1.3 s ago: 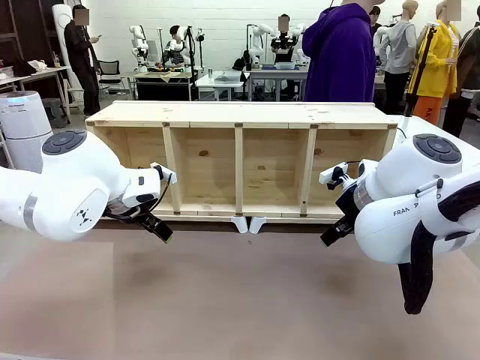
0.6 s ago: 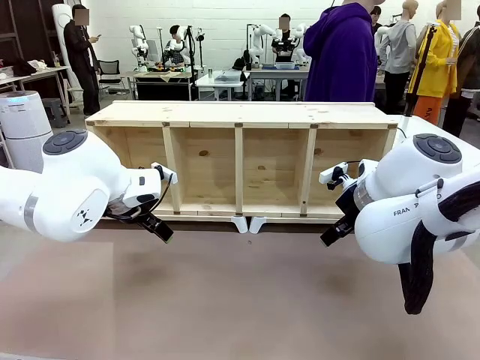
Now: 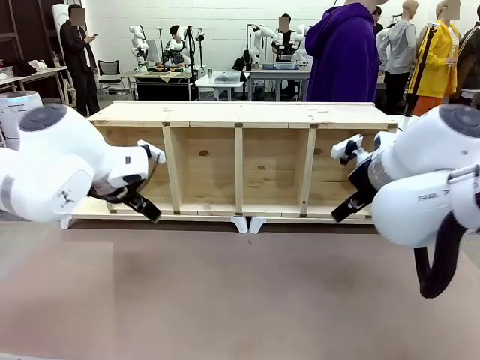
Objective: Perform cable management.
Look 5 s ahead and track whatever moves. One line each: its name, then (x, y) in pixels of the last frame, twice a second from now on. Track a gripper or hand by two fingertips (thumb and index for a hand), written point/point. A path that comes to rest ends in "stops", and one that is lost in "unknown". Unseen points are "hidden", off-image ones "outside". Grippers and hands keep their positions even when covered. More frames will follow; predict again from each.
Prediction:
black power cable with plug: (409, 156) (409, 156) (409, 156) (409, 156) (405, 139) (339, 108) hidden hidden hidden hidden hidden
hand on the left: outside outside outside (415, 153)/(411, 159) (405, 62)/(408, 68) (239, 36)/(233, 37) outside outside outside outside outside
hand on the right: outside outside outside outside (389, 107)/(392, 113) (334, 95)/(336, 99) outside outside outside outside outside
robot's left gripper: (164, 224)/(141, 208) (137, 172)/(107, 157) (91, 141)/(53, 128) (81, 146)/(42, 134) stops
robot's right gripper: (360, 204)/(334, 220) (393, 168)/(361, 185) (449, 143)/(405, 160) (462, 143)/(416, 160) stops

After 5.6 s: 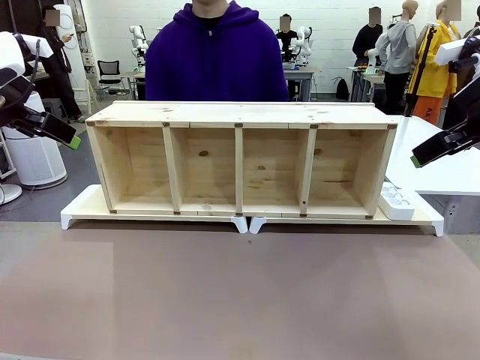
black power cable with plug: hidden (203, 225) (208, 233) (209, 242) (205, 245) (202, 246) (200, 246) stops
robot's right gripper: (462, 143)/(416, 160) (462, 143)/(416, 160) (462, 143)/(416, 160) (462, 143)/(416, 160) (462, 143)/(416, 160) (462, 143)/(416, 160) (462, 143)/(416, 160) (439, 145)/(396, 164) (334, 155)/(306, 178) (262, 182)/(239, 200) (243, 189)/(223, 207)

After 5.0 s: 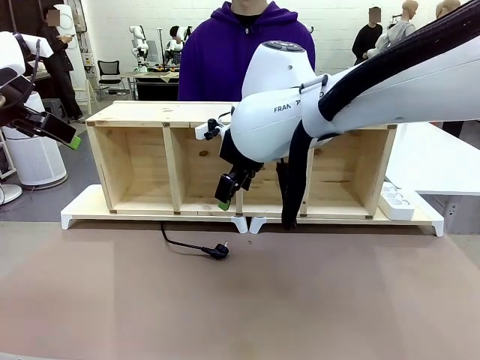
robot's right gripper: (243, 189)/(223, 207) (243, 189)/(222, 207) (243, 190)/(223, 209) (228, 197)/(209, 216) (216, 214)/(200, 236) (214, 224)/(202, 245) (214, 229)/(204, 250) (215, 236)/(206, 255) (212, 239)/(203, 259) (211, 242)/(204, 258) (211, 243)/(204, 259)

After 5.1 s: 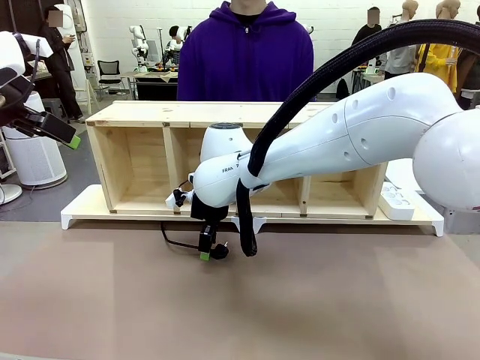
black power cable with plug: (197, 247) (197, 247) (197, 247) (198, 246) (198, 246) (199, 246) (199, 246) (201, 249) (211, 255) (240, 262) (259, 267)
robot's right gripper: (211, 243)/(204, 259) (210, 245)/(203, 261) (209, 246)/(204, 260) (211, 250)/(209, 257) (208, 252)/(208, 253) (209, 251)/(207, 254) (209, 251)/(207, 254) (209, 251)/(207, 254) (222, 262)/(221, 266) (254, 272)/(252, 277) (285, 283)/(282, 288)

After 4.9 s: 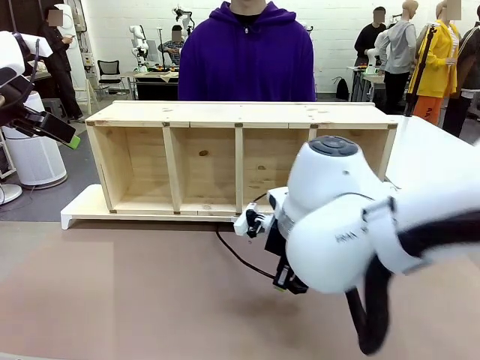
black power cable with plug: (259, 268) (259, 263) (261, 260) (276, 245) (297, 221) (313, 210) (329, 203) (344, 196) (353, 193) (360, 190) (363, 185)
robot's right gripper: (279, 282)/(277, 288) (283, 274)/(279, 279) (282, 273)/(279, 277) (286, 270)/(282, 274) (322, 232)/(318, 235) (384, 192)/(378, 193) (429, 178)/(423, 179) (420, 181)/(415, 182) (422, 180)/(417, 181) (449, 178)/(443, 178) (470, 161)/(465, 161)

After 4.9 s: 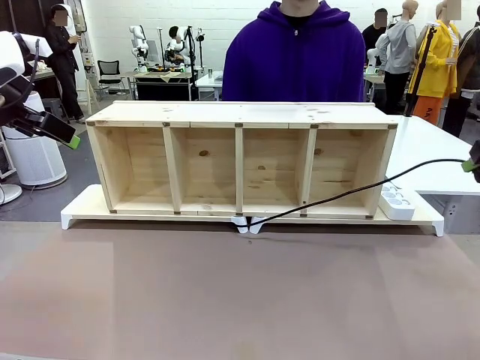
black power cable with plug: (364, 188) (359, 175) (355, 175) (353, 179) (353, 180) (353, 180) (353, 181) (353, 181) (353, 181) (353, 181) (354, 184)
robot's right gripper: (472, 167)/(467, 167) (448, 142)/(443, 142) (435, 137)/(430, 136) (424, 135)/(419, 134) (424, 135)/(419, 135) (424, 135)/(419, 135) (423, 135)/(418, 135) (423, 135)/(418, 135) (423, 135)/(418, 135) (424, 135)/(417, 135) (434, 132)/(413, 130)

